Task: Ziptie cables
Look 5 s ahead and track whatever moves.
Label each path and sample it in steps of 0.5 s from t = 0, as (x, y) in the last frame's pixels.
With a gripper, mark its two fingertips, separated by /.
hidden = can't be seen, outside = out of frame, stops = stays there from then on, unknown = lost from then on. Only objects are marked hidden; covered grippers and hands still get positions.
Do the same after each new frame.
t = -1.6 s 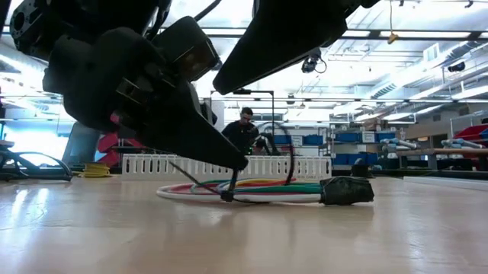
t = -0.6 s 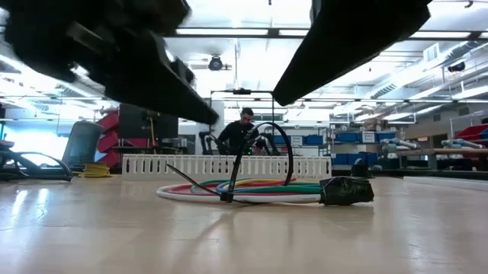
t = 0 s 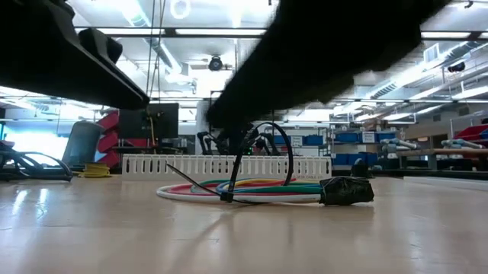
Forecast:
black zip tie: (249, 167) (249, 167) (249, 167) (243, 172) (231, 168) (220, 143) (216, 132) (217, 130) stops
robot's left gripper: (144, 103)/(137, 103) (129, 107)/(120, 106) (128, 108)/(119, 107) (128, 109)/(119, 107) (129, 108)/(121, 107) (137, 85)/(128, 81) (168, 83)/(161, 79) (195, 89)/(192, 84) (203, 90)/(202, 88) (209, 136)/(209, 136) (205, 127)/(205, 127)
robot's right gripper: (212, 119)/(212, 119) (202, 177)/(202, 177) (183, 173)/(188, 165) (189, 190)/(194, 178) (202, 195)/(202, 195) (185, 102)/(185, 102) (178, 71)/(178, 71) (179, 70)/(179, 70) (172, 60)/(172, 60) (164, 52)/(164, 52) (167, 49)/(167, 49)

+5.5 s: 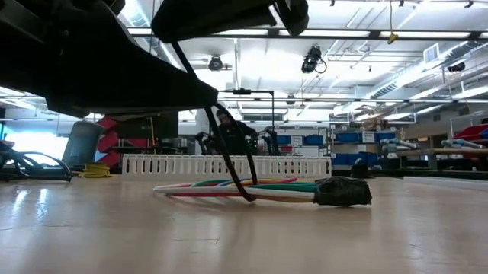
black zip tie: (219, 126) (231, 132) (233, 132) (235, 135) (220, 136) (221, 137) (220, 137) (220, 137) (227, 136) (232, 134) (233, 132)
robot's left gripper: (214, 96)/(214, 96) (216, 89)/(216, 89) (217, 90)/(217, 90) (221, 92)/(221, 92) (221, 91)/(221, 91) (222, 92)/(222, 92) (222, 89)/(222, 89) (224, 77)/(224, 77) (222, 76)/(222, 76) (215, 82)/(215, 82) (208, 76)/(208, 76)
robot's right gripper: (160, 32)/(160, 32) outside (255, 8)/(264, 16) (228, 92)/(240, 96) (199, 87)/(208, 91) (187, 50)/(198, 58) (197, 70)/(208, 76) (189, 85)/(195, 89) (202, 79)/(202, 79) (213, 75)/(213, 75) (213, 71)/(213, 71)

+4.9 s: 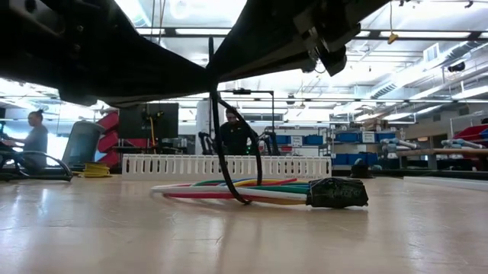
multicolored cable bundle with black tape: (264, 193) (264, 193) (267, 191) (270, 190) (271, 190) (275, 186) (276, 190) stops
black zip tie: (232, 133) (235, 130) (239, 130) (244, 131) (249, 132) (258, 132) (276, 132) (287, 131) stops
robot's left gripper: (214, 79)/(214, 79) (195, 78)/(195, 78) (217, 83)/(217, 83) (220, 92)/(220, 92) (231, 77)/(231, 77) (241, 84)/(241, 84) (240, 102)/(240, 102) (242, 90)/(242, 90) (245, 83)/(245, 83) (249, 95)/(251, 92) (250, 98)/(253, 96)
robot's right gripper: (212, 72)/(212, 72) (220, 67)/(220, 67) (210, 55)/(210, 55) (215, 68)/(215, 68) (207, 60)/(207, 60) (201, 52)/(201, 52) (227, 12)/(227, 12) (325, 18)/(325, 18) (417, 109)/(417, 109) (425, 125)/(425, 125) (364, 96)/(364, 96)

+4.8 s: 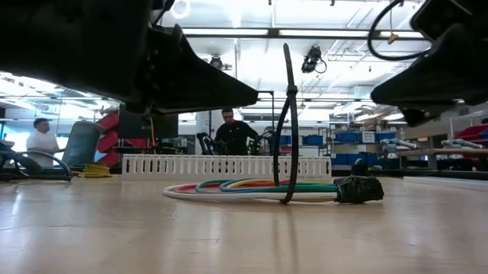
multicolored cable bundle with black tape: (277, 190) (277, 190) (277, 190) (277, 190) (277, 190) (277, 190) (276, 187) (269, 175) (264, 170) (262, 177) (261, 184)
black zip tie: (287, 131) (287, 131) (287, 131) (285, 131) (280, 130) (276, 131) (273, 130) (268, 121) (265, 118) (266, 127) (267, 135)
robot's left gripper: (250, 98)/(253, 96) (250, 98)/(253, 95) (258, 105)/(262, 102) (259, 114)/(263, 111) (259, 116)/(263, 114) (261, 106)/(264, 102) (239, 106)/(243, 101) (250, 68)/(254, 61) (264, 91)/(270, 86) (263, 84)/(269, 80) (261, 99)/(261, 99)
robot's right gripper: (374, 92)/(374, 92) (352, 80)/(352, 80) (331, 70)/(327, 76) (301, 59)/(294, 69) (267, 81)/(265, 85) (257, 87)/(257, 87) (252, 84)/(252, 84) (245, 72)/(245, 72) (245, 73)/(245, 73) (245, 72)/(245, 72) (242, 62)/(242, 62)

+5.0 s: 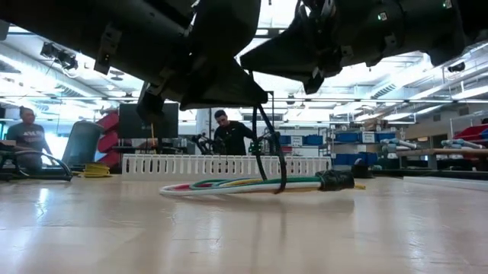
multicolored cable bundle with black tape: (261, 184) (260, 186) (260, 188) (260, 189) (260, 189) (260, 189) (262, 189) (264, 189) (270, 190) (275, 190) (280, 191)
black zip tie: (267, 135) (267, 141) (266, 146) (264, 146) (270, 147) (274, 144) (279, 139) (280, 141) (291, 141) (301, 140) (309, 139)
robot's left gripper: (261, 99)/(261, 99) (260, 104)/(260, 104) (274, 112)/(274, 112) (275, 113)/(275, 113) (287, 107)/(287, 107) (292, 106)/(292, 106) (294, 102)/(294, 102) (289, 108)/(290, 108) (286, 106)/(286, 106) (321, 82)/(321, 82) (327, 88)/(327, 88)
robot's right gripper: (242, 62)/(242, 62) (249, 69)/(249, 69) (312, 73)/(312, 73) (299, 78)/(297, 80) (291, 80)/(283, 85) (279, 89)/(278, 90) (268, 71)/(268, 71) (278, 86)/(278, 86) (335, 94)/(335, 94) (336, 72)/(334, 73) (324, 76)/(308, 83)

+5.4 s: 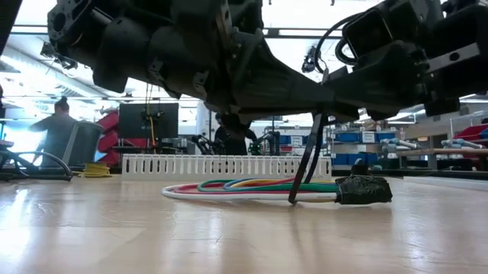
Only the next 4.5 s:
multicolored cable bundle with black tape: (281, 190) (281, 190) (281, 190) (282, 190) (285, 190) (288, 190) (296, 191) (300, 188) stops
black zip tie: (312, 139) (312, 140) (311, 143) (312, 145) (318, 142) (323, 138) (327, 136) (331, 128) (332, 127) (337, 129)
robot's left gripper: (329, 97)/(329, 97) (331, 93)/(331, 93) (329, 100)/(329, 100) (321, 109)/(321, 109) (320, 110)/(320, 110) (323, 108)/(323, 108) (333, 83)/(333, 83) (336, 73)/(336, 73) (336, 76)/(336, 76) (335, 84)/(335, 84)
robot's right gripper: (321, 92)/(309, 98) (322, 94)/(310, 99) (310, 101)/(310, 101) (285, 79)/(285, 79) (285, 82)/(285, 82) (310, 101)/(310, 101) (332, 66)/(326, 70) (335, 73)/(322, 80) (325, 72)/(315, 77) (311, 77)/(311, 77)

